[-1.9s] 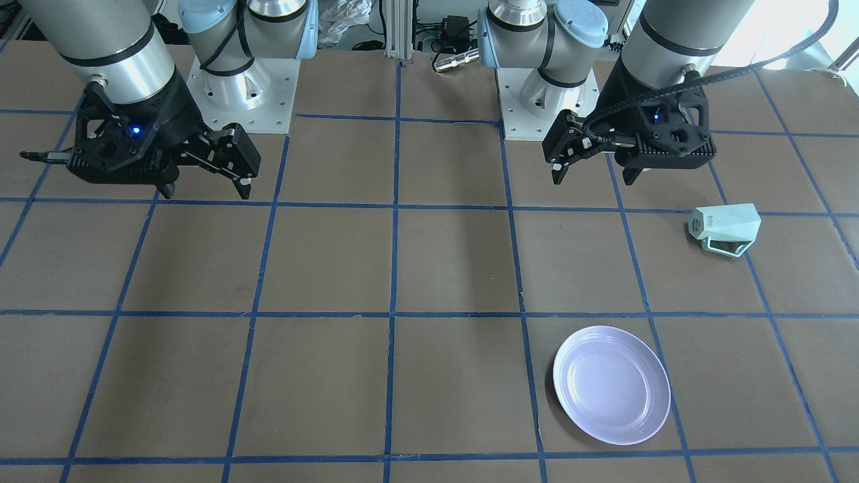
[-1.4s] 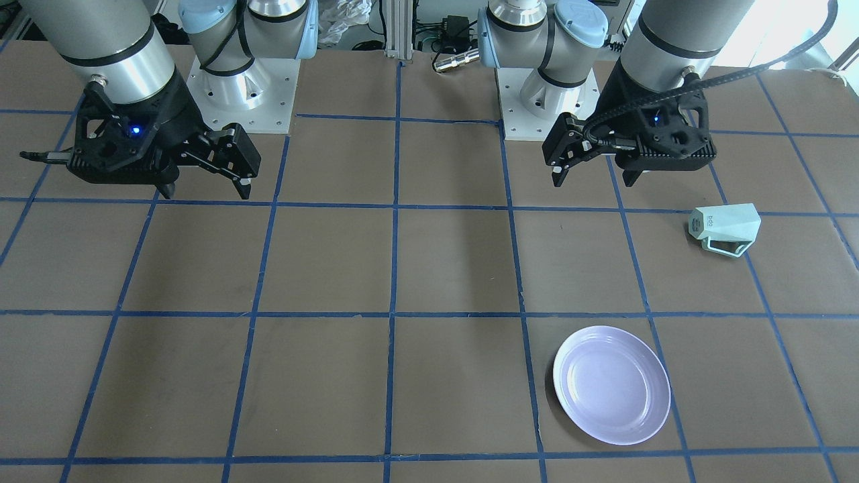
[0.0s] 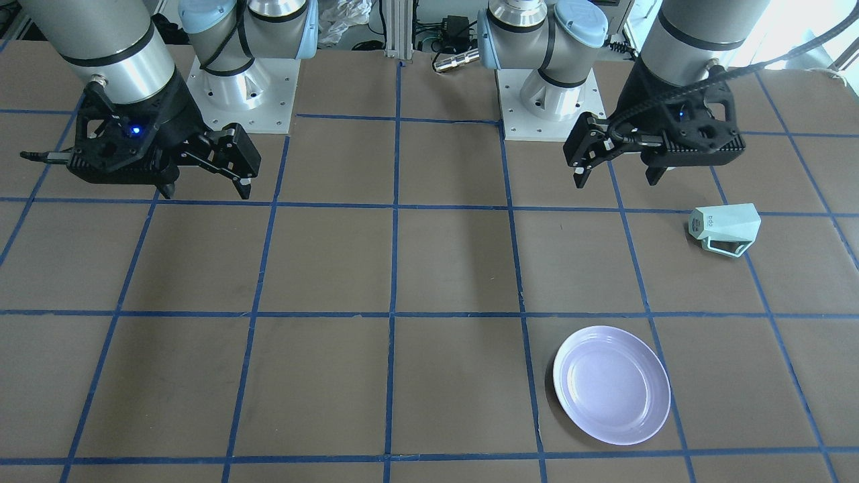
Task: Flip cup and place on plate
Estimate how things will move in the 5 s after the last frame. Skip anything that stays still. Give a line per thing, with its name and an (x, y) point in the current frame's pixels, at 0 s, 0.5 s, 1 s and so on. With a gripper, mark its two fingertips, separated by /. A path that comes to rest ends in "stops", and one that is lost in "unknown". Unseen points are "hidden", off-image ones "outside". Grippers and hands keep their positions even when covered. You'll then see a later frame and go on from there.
robot's left gripper: (646, 181)/(580, 183) (714, 179)/(649, 183) (784, 176)/(723, 177) (816, 179)/(761, 176) (827, 195)/(781, 187) (813, 207)/(779, 197) (791, 217)/(768, 207) (764, 218)/(752, 206) (744, 216)/(737, 202) (737, 217)/(733, 205) (734, 218)/(733, 214)

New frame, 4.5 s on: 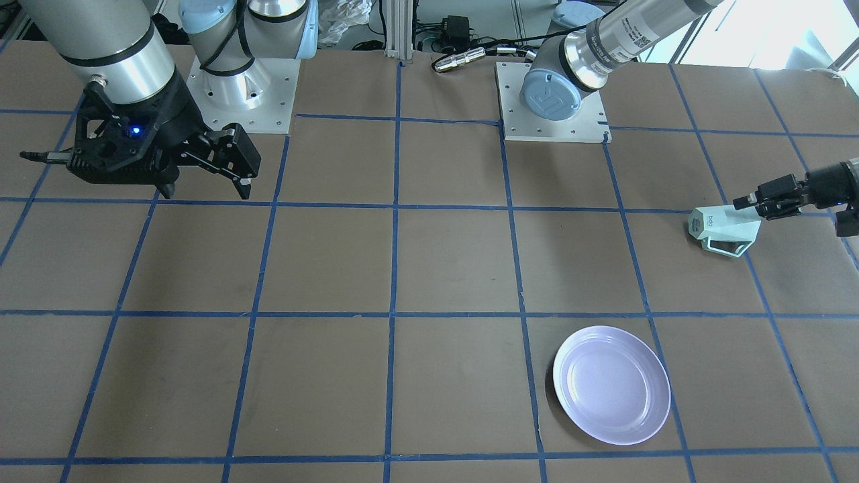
mint green cup with handle: (725, 227) (731, 227) (738, 227) (744, 230) (752, 242) (759, 255) (754, 275) (722, 313) (690, 351) (664, 377) (651, 376)
robot's left gripper: (738, 217)/(734, 205) (735, 218)/(733, 213) (736, 216)/(736, 214) (753, 216)/(753, 214) (761, 215)/(759, 213) (760, 223)/(757, 221) (747, 258)/(742, 256) (713, 303)/(708, 300) (675, 343)/(670, 340) (644, 358)/(639, 355) (626, 361)/(621, 359)

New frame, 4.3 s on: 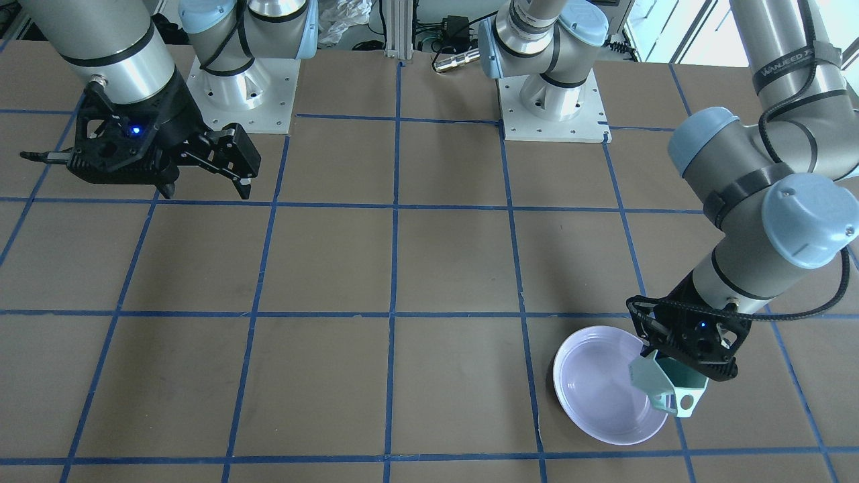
mint green cup with handle: (668, 377) (656, 376) (643, 375) (633, 374) stops
robot's left gripper: (651, 355)/(645, 352) (631, 361)/(626, 358) (619, 361)/(614, 358) (613, 358)/(608, 355) (613, 359)/(605, 354) (639, 361)/(592, 336) (655, 325)/(599, 300) (664, 261)/(602, 246) (633, 209)/(568, 212) (603, 175)/(540, 180) (612, 172)/(546, 173)

